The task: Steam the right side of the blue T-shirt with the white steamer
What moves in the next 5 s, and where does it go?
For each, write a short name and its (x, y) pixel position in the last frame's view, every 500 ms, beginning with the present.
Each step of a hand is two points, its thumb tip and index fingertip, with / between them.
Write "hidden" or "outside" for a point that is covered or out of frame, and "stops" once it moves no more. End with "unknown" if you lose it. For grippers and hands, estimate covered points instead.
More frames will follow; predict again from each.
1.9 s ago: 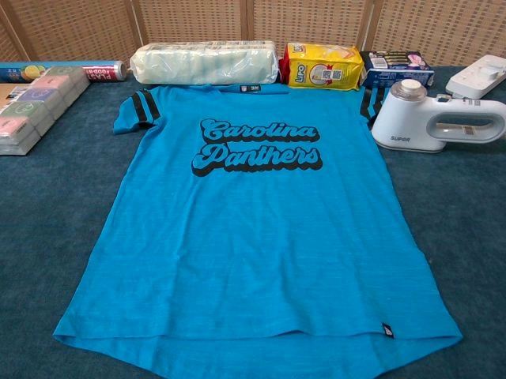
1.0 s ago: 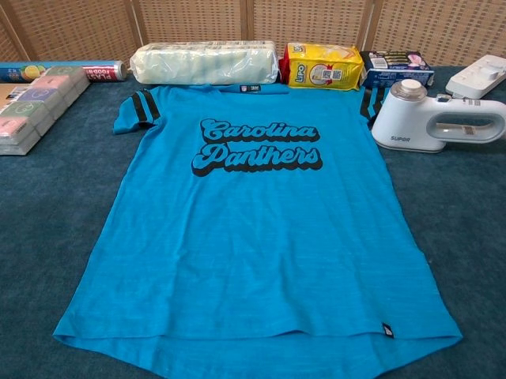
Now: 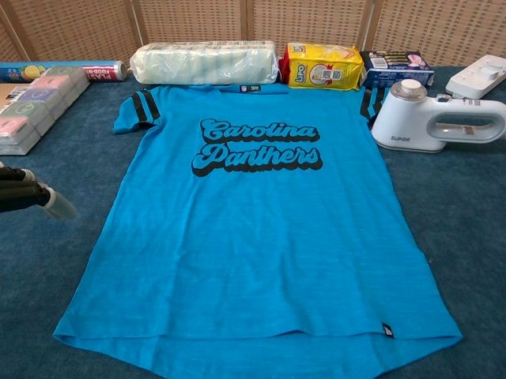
left robot hand: (0, 288)/(74, 216) (0, 330)/(77, 246) (25, 349)/(100, 271) (51, 337)/(124, 264) (74, 323)/(142, 255) (99, 305)/(159, 238) (92, 297)/(146, 231) (49, 317)/(109, 255) (51, 322)/(99, 286) (58, 324)/(86, 308) (64, 321)/(82, 317)

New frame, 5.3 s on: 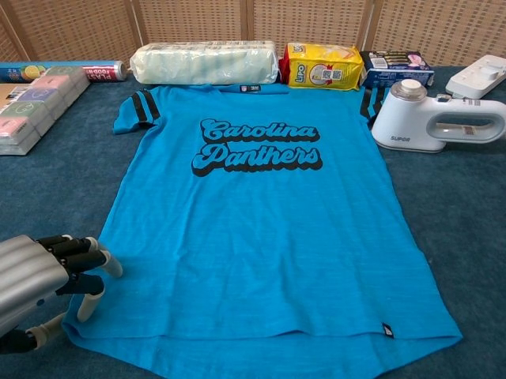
left robot hand: (69, 316)/(81, 320) (74, 313)/(77, 324) (85, 287)/(91, 293) (99, 273)/(104, 277) (106, 277)/(111, 281) (110, 276)/(114, 281) (116, 280)/(120, 282) (118, 280)/(121, 282) (120, 279)/(123, 281) stops
right robot hand: outside outside outside outside (504, 85)/(494, 34) (490, 84)/(467, 33) (474, 102)/(454, 59) (465, 117)/(448, 76) (464, 122)/(450, 83) (457, 121)/(449, 94) (452, 118)/(448, 95)

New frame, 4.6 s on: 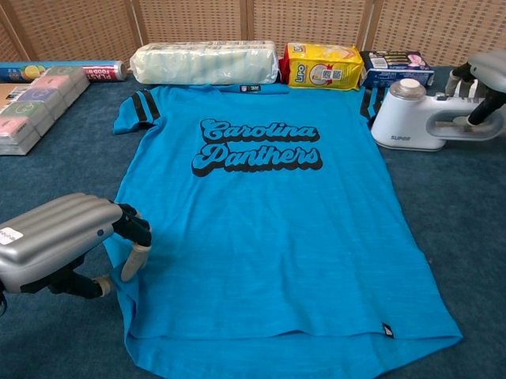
white handheld steamer: (431, 118) (430, 115) (428, 113) (427, 110) (430, 109) (429, 100) (417, 103) (397, 146) (372, 172) (335, 180) (323, 181)
right robot hand: (455, 121)/(448, 96) (452, 118)/(448, 95) (449, 114)/(448, 93) (448, 110)/(447, 90) (446, 115)/(451, 92) (444, 109)/(455, 85) (432, 113)/(442, 87) (416, 152)/(418, 123) (391, 176)/(390, 148) (354, 186)/(352, 159) (343, 187)/(338, 160)

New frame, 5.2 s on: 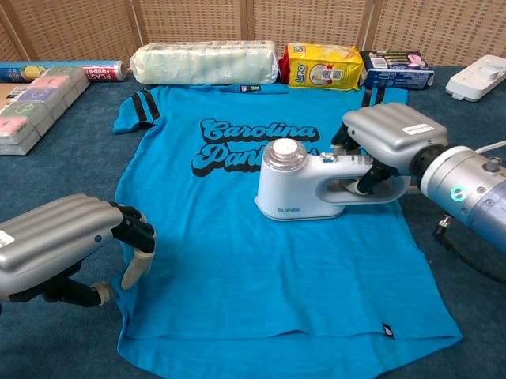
white handheld steamer: (325, 181) (345, 178) (313, 188) (314, 181) (338, 163) (339, 163) (311, 190) (327, 180) (359, 160) (345, 166) (318, 195)
right robot hand: (345, 186)/(339, 159) (366, 183)/(360, 156) (334, 193)/(325, 165) (335, 185)/(327, 159) (358, 168)/(352, 142) (359, 170)/(353, 144) (333, 197)/(325, 168) (347, 186)/(341, 159) (378, 166)/(372, 140) (365, 174)/(359, 147) (343, 202)/(332, 175)

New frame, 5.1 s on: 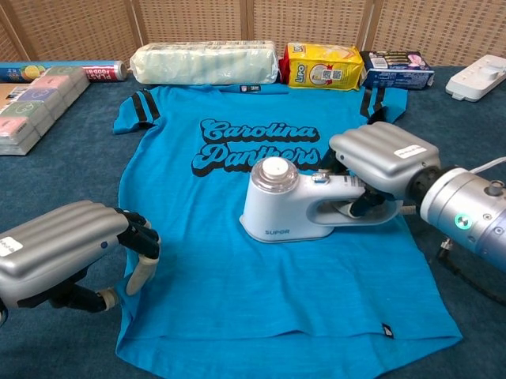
white handheld steamer: (313, 201) (325, 204) (392, 126) (448, 98) (461, 109) (457, 118) (454, 123) stops
left robot hand: (126, 291)/(130, 294) (125, 292)/(129, 294) (124, 293)/(128, 296) (129, 295)/(133, 297) (130, 296)/(134, 299) (130, 297)/(134, 299) (129, 295)/(133, 298) (127, 294)/(131, 296) (113, 301)/(117, 301) (93, 318)/(121, 295) (48, 315)/(82, 284)
right robot hand: (338, 208)/(327, 181) (353, 211)/(340, 180) (413, 131)/(411, 100) (471, 103)/(478, 74) (483, 113)/(491, 86) (478, 123)/(481, 94) (475, 131)/(469, 96) (476, 133)/(464, 84) (476, 129)/(461, 77) (484, 122)/(468, 66) (497, 111)/(481, 54)

